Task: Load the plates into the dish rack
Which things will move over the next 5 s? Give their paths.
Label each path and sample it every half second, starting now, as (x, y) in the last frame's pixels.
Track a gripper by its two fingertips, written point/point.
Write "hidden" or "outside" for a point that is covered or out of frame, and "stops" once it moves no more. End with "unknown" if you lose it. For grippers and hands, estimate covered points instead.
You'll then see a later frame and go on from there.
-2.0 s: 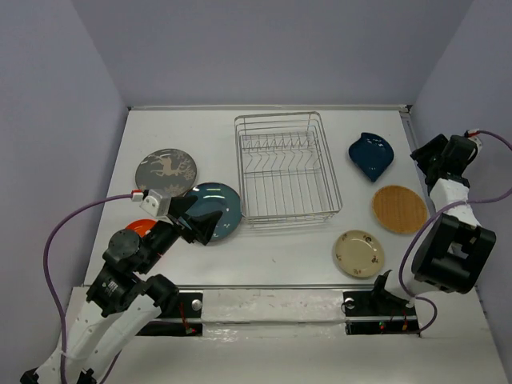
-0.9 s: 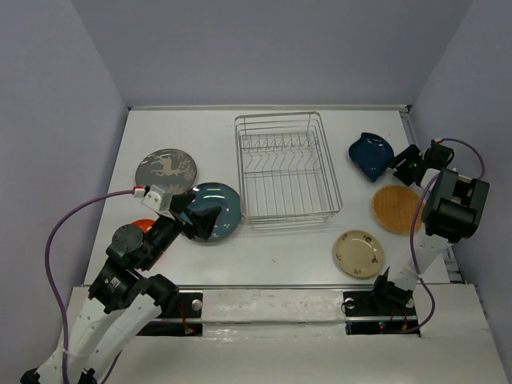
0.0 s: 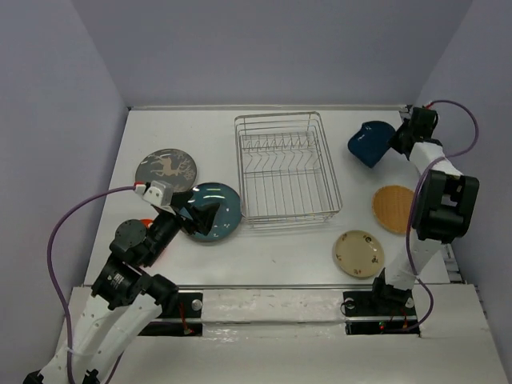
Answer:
dark blue leaf-shaped plate: (371, 142) (330, 96) hidden hidden (309, 140) (309, 144) stops
robot's left gripper: (193, 192)/(218, 202) (190, 191)/(216, 199) (184, 191)/(210, 196) (181, 191)/(208, 195) (182, 191)/(208, 195) (182, 191)/(209, 195) (183, 192)/(210, 194) (183, 192)/(210, 192) (182, 191)/(209, 188) (166, 184)/(191, 174) (144, 201)/(163, 184)
robot's right gripper: (390, 140)/(390, 141) (359, 83)/(360, 83) (333, 103)/(333, 103) (330, 113)/(331, 112) (325, 124)/(325, 124) (319, 132)/(320, 132) (315, 137)/(319, 135) (305, 137)/(322, 135) (292, 128)/(319, 126) (292, 134)/(320, 131) (295, 154)/(322, 151)

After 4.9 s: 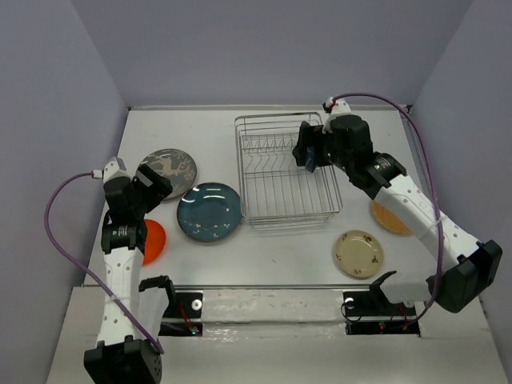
grey plate with deer pattern: (166, 174) (166, 174) (166, 174) (166, 174) (166, 174) (166, 170) (160, 155) (179, 138) (212, 153) (247, 157) (286, 131)
robot's left gripper: (147, 196)/(168, 180) (141, 211)/(155, 189) (150, 217)/(158, 194) (153, 210)/(158, 192) (156, 198)/(158, 187) (154, 186)/(154, 186) (146, 174)/(146, 174) (162, 158)/(162, 158) (196, 171)/(196, 171) (203, 182)/(208, 178) (207, 187)/(227, 193)
robot's right gripper: (294, 150)/(321, 147) (291, 171)/(315, 167) (289, 176)/(311, 171) (288, 177)/(309, 171) (286, 177)/(306, 172) (283, 177)/(302, 173) (273, 180)/(290, 176) (250, 156)/(266, 152) (243, 149)/(257, 146) (257, 155)/(258, 155) (316, 115)/(317, 115)

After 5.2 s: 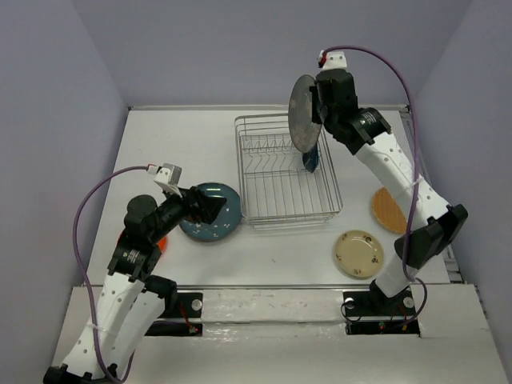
grey plate with deer pattern: (305, 114) (301, 122) (302, 127) (302, 131) (303, 133) (303, 135) (299, 138) stops
robot's left gripper: (203, 192)/(225, 198) (200, 192)/(222, 198) (200, 192)/(222, 199) (199, 192)/(221, 198) (195, 193)/(218, 196) (193, 192)/(217, 195) (187, 194)/(211, 193) (187, 199)/(212, 195) (173, 201)/(197, 191) (171, 210)/(189, 199) (181, 217)/(193, 209)
robot's right gripper: (321, 104)/(322, 104) (306, 112)/(307, 111) (309, 113)/(310, 113) (307, 125)/(307, 125) (314, 125)/(315, 125) (316, 124)/(317, 124) (306, 132)/(307, 132) (298, 133)/(320, 132) (294, 132)/(321, 129) (293, 149)/(317, 143) (291, 153)/(313, 147)

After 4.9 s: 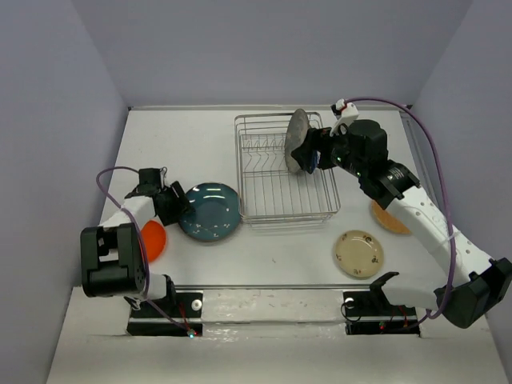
round teal plate: (209, 211) (217, 200) (192, 196) (196, 178) (223, 158) (256, 141) (289, 123) (299, 119) (299, 130) (292, 137) (291, 138)
robot's left gripper: (180, 218)/(195, 209) (188, 201)/(188, 201) (165, 198)/(166, 197) (165, 184)/(165, 184) (189, 166)/(189, 166) (201, 174)/(206, 172) (201, 190)/(221, 191) (199, 191)/(220, 195) (198, 192)/(219, 195) (196, 191)/(217, 193) (186, 159)/(207, 162)
robot's right gripper: (291, 152)/(314, 147) (290, 156)/(312, 151) (279, 163)/(299, 157) (250, 171)/(267, 163) (244, 165)/(263, 157) (255, 166)/(255, 166) (304, 128)/(306, 128) (312, 116)/(313, 116) (311, 128)/(312, 128) (299, 138)/(309, 137) (291, 121)/(314, 120)

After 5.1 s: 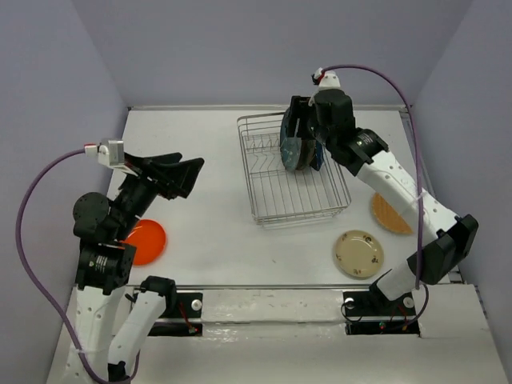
small bright orange plate: (142, 242) (142, 242) (142, 242) (145, 240) (158, 232) hidden hidden hidden (276, 113) (278, 121) (281, 129)
robot's left gripper: (181, 153)/(202, 157) (161, 157)/(177, 175) (171, 169)/(189, 182) (172, 173)/(191, 184) (169, 173)/(191, 183) (168, 175)/(192, 181) (191, 197)/(213, 200) (195, 195)/(218, 201) stops
robot's right gripper: (283, 122)/(302, 121) (182, 216)/(194, 211) (154, 232)/(167, 227) (161, 233)/(161, 233) (176, 221)/(176, 221) (215, 177)/(215, 177) (283, 111)/(283, 111) (290, 101)/(290, 101) (292, 105)/(292, 105) (292, 123)/(292, 123) (292, 124)/(292, 124)

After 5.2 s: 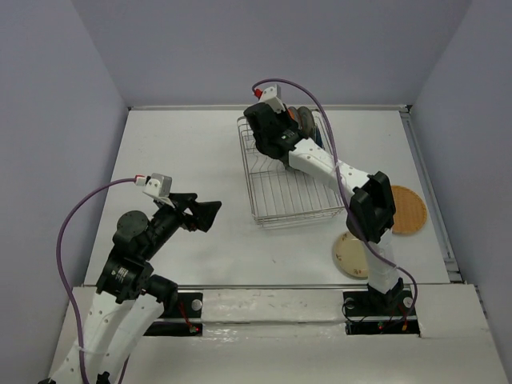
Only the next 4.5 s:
small bright orange plate: (282, 132) (282, 140) (281, 148) stops
cream plate with small motifs: (358, 254) (358, 254) (358, 254) (358, 254) (358, 256) (357, 258) (327, 242) (290, 224) (279, 189) (276, 145)
robot's left gripper: (197, 194)/(220, 201) (199, 194)/(222, 201) (234, 213)/(252, 219) (301, 253)/(322, 264) (327, 249)/(346, 256) (345, 248)/(345, 248) (304, 243)/(304, 243) (259, 212)/(259, 212) (232, 198)/(257, 204) (193, 194)/(224, 197)
robot's right gripper: (297, 123)/(297, 123) (296, 131)/(296, 131) (285, 130)/(306, 127) (341, 148)/(362, 150) (349, 166)/(365, 167) (347, 177)/(362, 177) (350, 191)/(367, 188) (298, 219)/(315, 207) (292, 204)/(293, 203) (288, 137)/(289, 137)

